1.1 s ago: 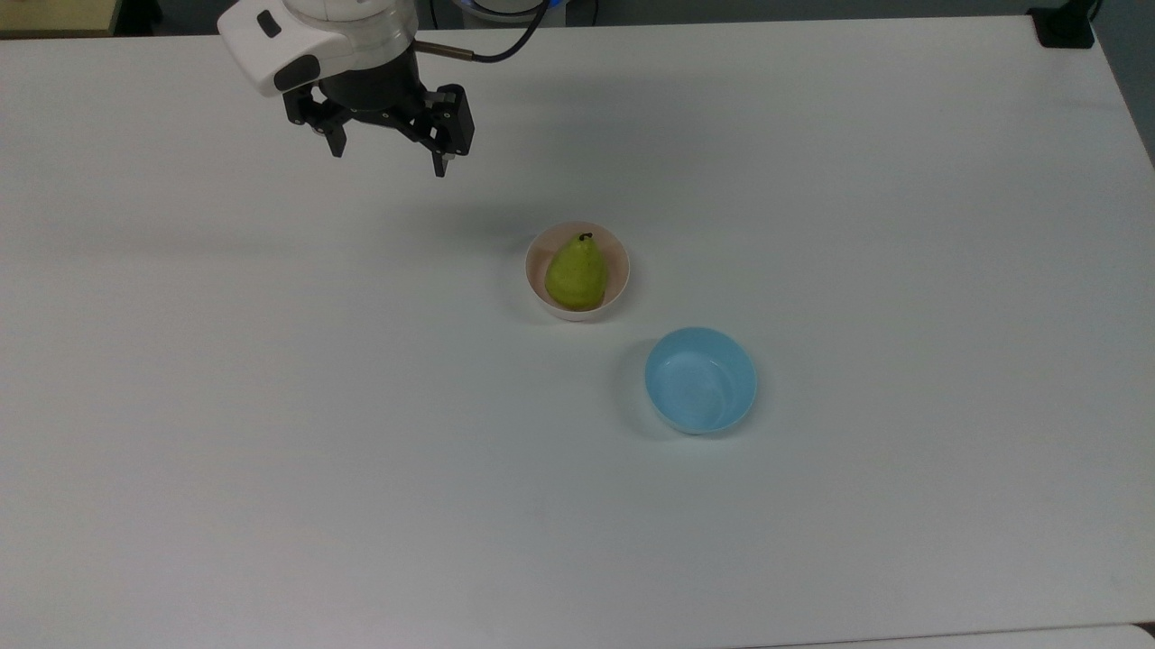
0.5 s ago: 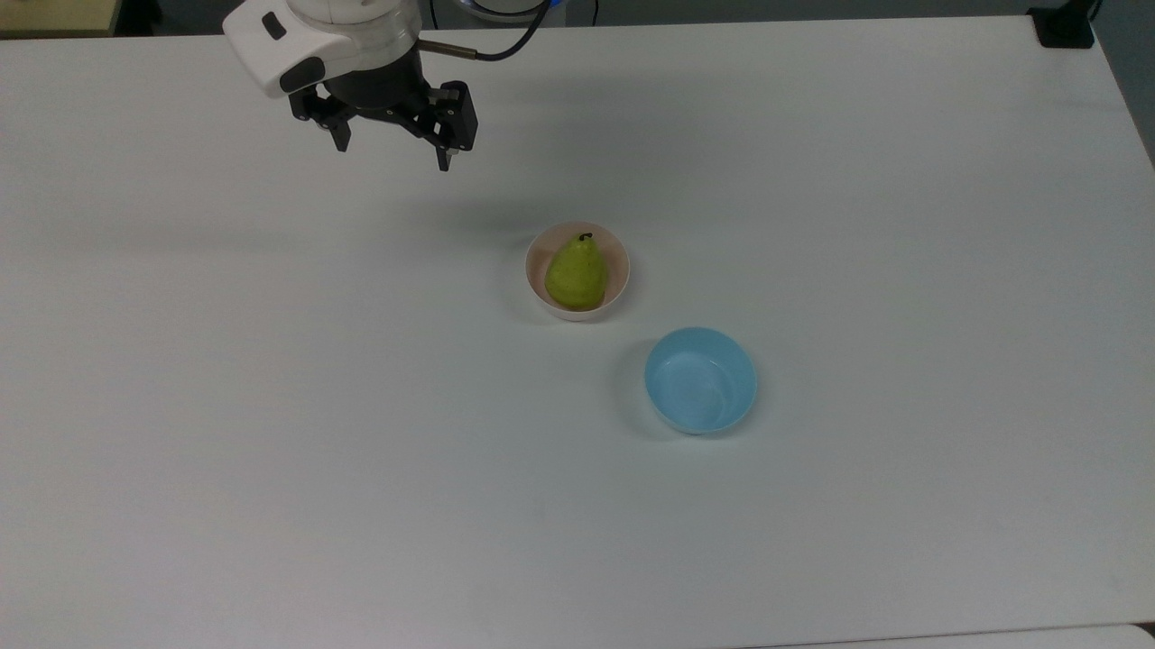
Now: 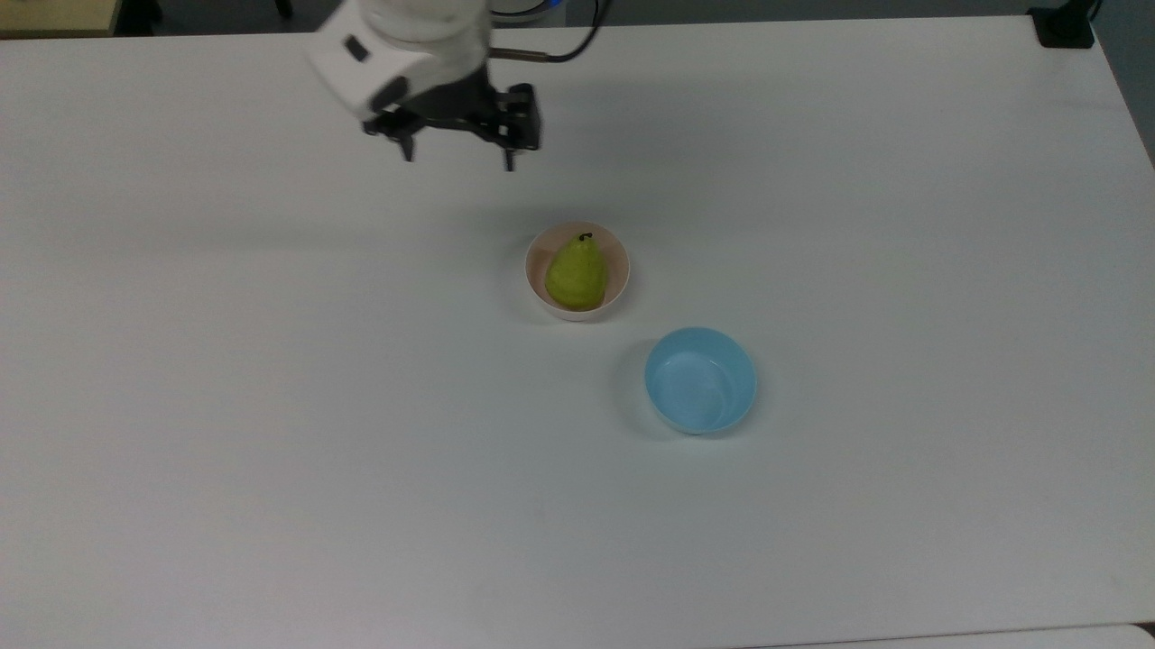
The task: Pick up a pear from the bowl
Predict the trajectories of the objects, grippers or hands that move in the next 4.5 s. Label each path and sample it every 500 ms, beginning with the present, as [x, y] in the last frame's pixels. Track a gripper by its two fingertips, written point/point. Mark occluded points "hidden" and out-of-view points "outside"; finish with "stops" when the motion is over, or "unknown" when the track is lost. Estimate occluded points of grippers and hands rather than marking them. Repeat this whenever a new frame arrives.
green pear: [577, 272] [577, 272] [577, 272] [586, 272] [576, 254] [510, 199] [412, 231] [424, 272] stops
gripper: [417, 155]/[508, 162] [521, 200]/[605, 197] [538, 258]/[617, 255] [558, 278]/[621, 274] [558, 263]/[615, 259] [477, 204]/[540, 201] [385, 239]/[444, 238] [397, 281]/[455, 281] [385, 252]/[466, 250] [391, 153]/[482, 158]

